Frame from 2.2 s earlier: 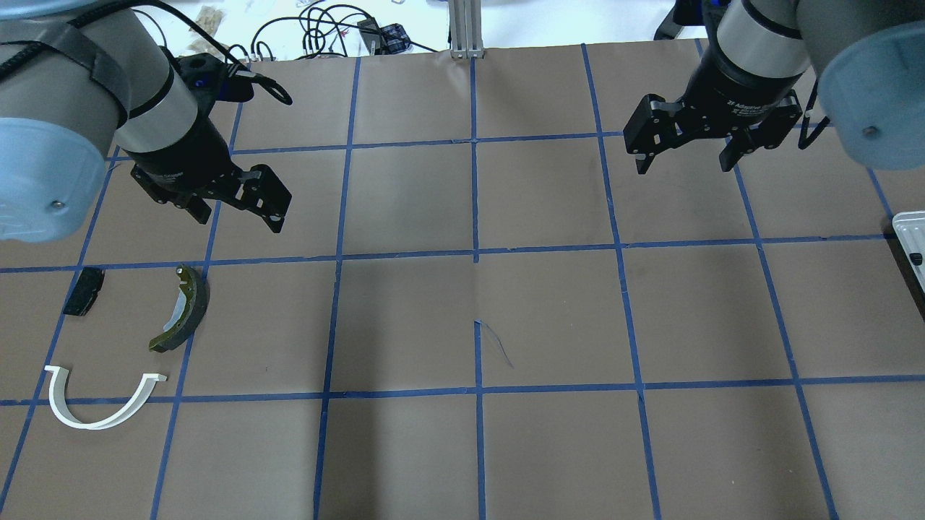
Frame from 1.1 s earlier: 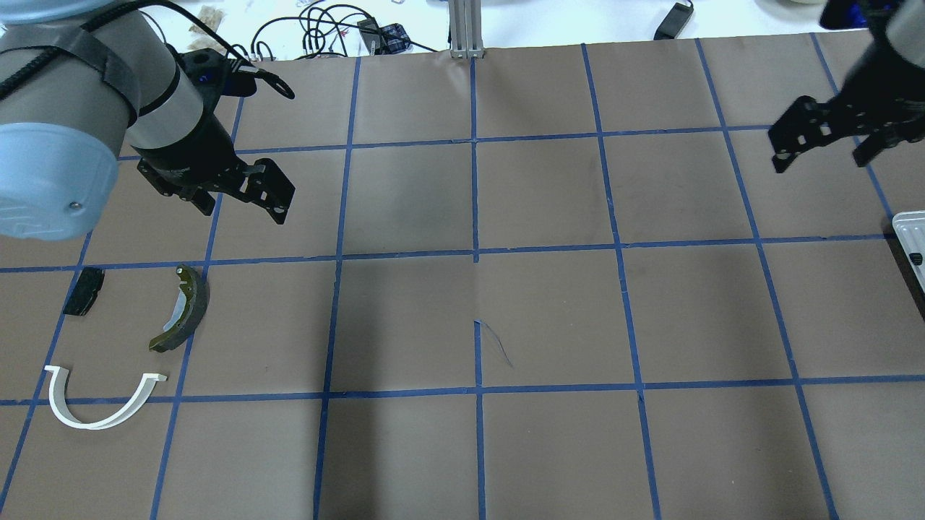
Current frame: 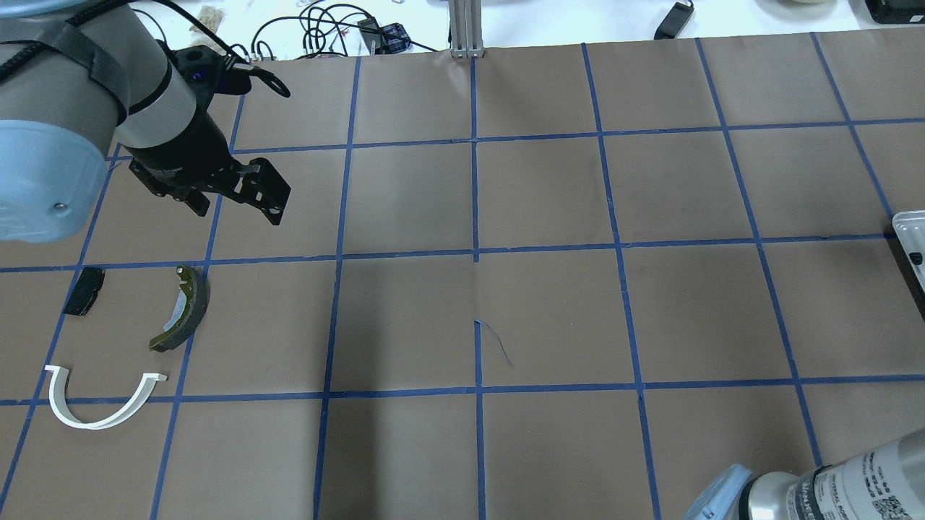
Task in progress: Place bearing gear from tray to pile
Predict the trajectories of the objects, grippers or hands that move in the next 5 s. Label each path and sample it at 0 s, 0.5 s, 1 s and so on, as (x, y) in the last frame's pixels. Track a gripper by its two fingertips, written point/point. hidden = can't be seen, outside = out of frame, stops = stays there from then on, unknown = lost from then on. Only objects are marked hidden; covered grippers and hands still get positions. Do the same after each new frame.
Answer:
small black bearing gear: hidden hidden hidden hidden hidden hidden hidden hidden (574, 182) (521, 215) (433, 270)
robot's left gripper: (209, 211)/(277, 219) (209, 214)/(276, 222) (209, 212)/(276, 220) (209, 212)/(276, 220) (210, 211)/(277, 220) (210, 211)/(277, 219) (210, 211)/(276, 220) (210, 212)/(277, 221) (211, 212)/(277, 221) (194, 210)/(262, 220) (187, 213)/(255, 224)
robot's right gripper: outside outside outside outside outside outside outside (866, 167)/(881, 165) (667, 156)/(682, 156) (494, 224)/(507, 225) (442, 270)/(463, 271)

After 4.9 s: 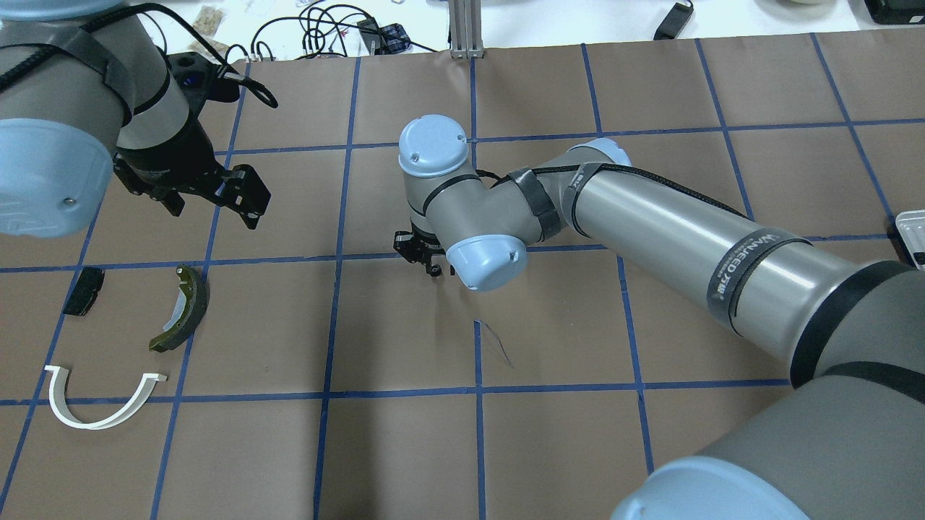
small black bearing gear: (434, 270) (432, 271) (432, 272) (432, 272) (432, 272) (432, 272) (431, 268) (414, 249) (315, 198) (195, 205) (137, 240)
robot's left gripper: (185, 211)/(254, 223) (214, 213)/(279, 219) (297, 218)/(357, 220) (372, 237)/(426, 242) (400, 255)/(449, 260) (416, 266)/(453, 271) (430, 270)/(442, 272) (416, 247)/(428, 249) (309, 198)/(322, 199) (194, 204)/(207, 205) (131, 241)/(144, 241)
robot's right gripper: (445, 267)/(462, 268) (464, 227)/(512, 226) (598, 177)/(649, 162) (780, 176)/(821, 147) (920, 216)/outside outside outside outside outside outside outside

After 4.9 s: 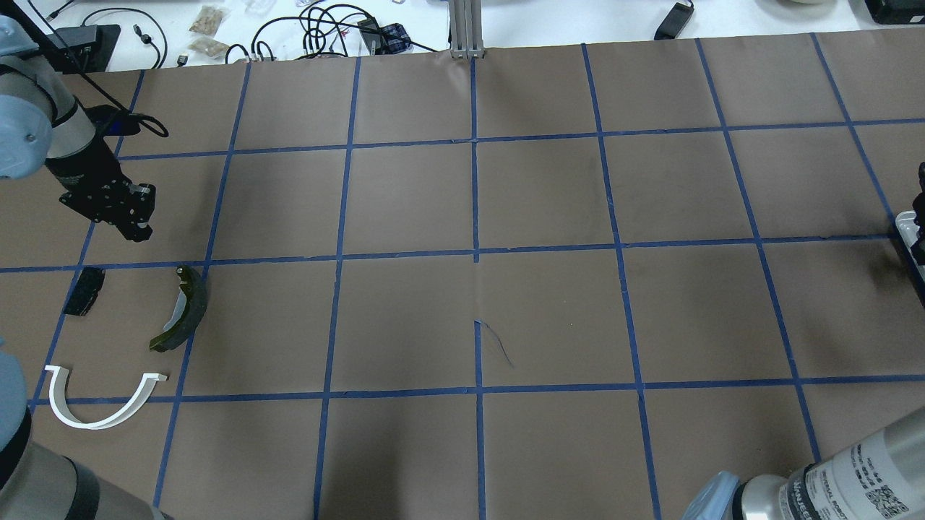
small black bearing gear: (139, 235) (128, 266) (135, 290) (144, 303) (145, 307) (146, 310) (146, 311) (146, 311) (146, 311) (146, 311) hidden
small black bearing gear: (919, 257) hidden hidden (786, 192) hidden hidden hidden (435, 329) stops
robot's left gripper: (135, 236)/(149, 236) (123, 268)/(136, 268) (131, 291)/(144, 291) (141, 304)/(154, 304) (133, 308)/(153, 307) (101, 290)/(149, 287) (73, 237)/(127, 232) (167, 197)/(222, 192) (256, 200)/(312, 197) (349, 230)/(404, 225) (398, 273)/(450, 265)
robot's right gripper: outside outside outside (802, 178)/(812, 166) (641, 189)/(654, 180) (504, 244)/(519, 240) (432, 286)/(448, 284) (421, 258)/(469, 253) (562, 173)/(620, 165) (646, 138)/(718, 128) (640, 131)/(717, 126)

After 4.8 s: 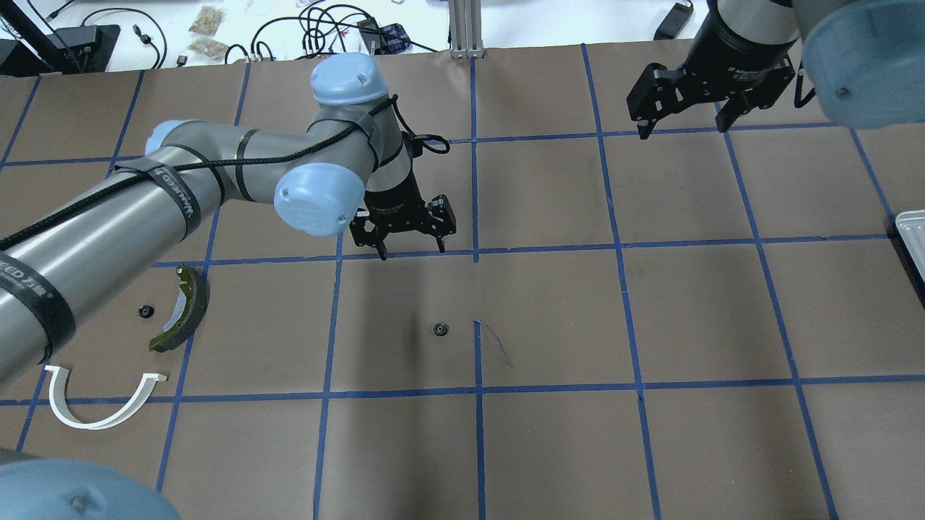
small black bearing gear: (441, 329) (441, 329) (441, 329) (440, 329) (440, 328) (436, 315) (400, 267) (274, 222) (166, 232) (137, 263) (114, 291)
robot's left gripper: (386, 255)/(439, 248) (409, 294)/(460, 287) (418, 317)/(461, 312) (425, 324)/(458, 320) (424, 331)/(454, 328) (433, 327)/(446, 326) (403, 264)/(416, 262) (268, 214)/(281, 213) (135, 235)/(148, 236) (94, 267)/(106, 267) (110, 294)/(121, 295)
robot's right gripper: (647, 131)/(722, 124) (626, 136)/(703, 133) (630, 147)/(709, 146) (645, 150)/(725, 149) (654, 148)/(736, 145) (650, 148)/(731, 143) (643, 149)/(723, 143) stops

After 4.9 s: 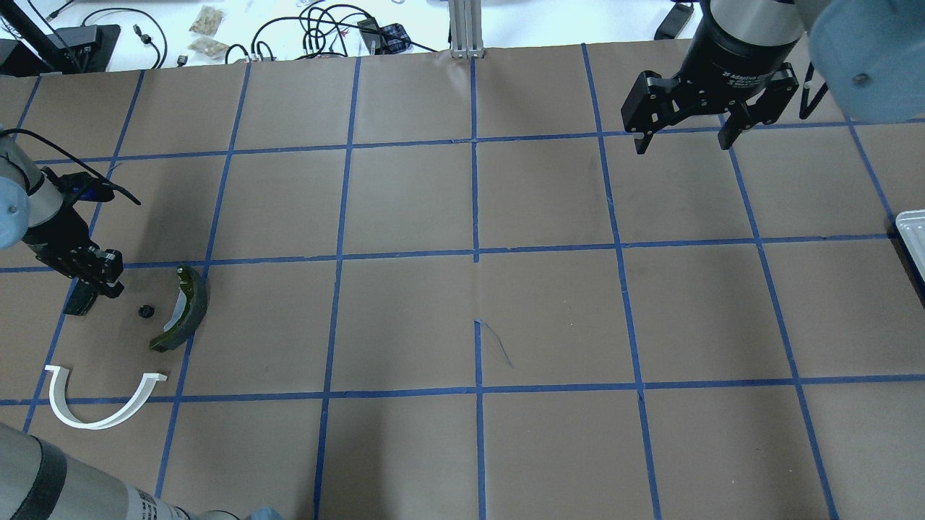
small black bearing gear: (113, 290) (119, 298) (125, 305) (130, 311) stops
robot's left gripper: (108, 291)/(119, 292) (119, 304)/(130, 305) (124, 308)/(135, 310) (125, 310)/(135, 311) (122, 308)/(136, 310) (108, 295)/(132, 298) (80, 240)/(126, 243) (113, 167)/(172, 166) (179, 147)/(244, 148) (214, 159)/(282, 163) (203, 185)/(272, 190)

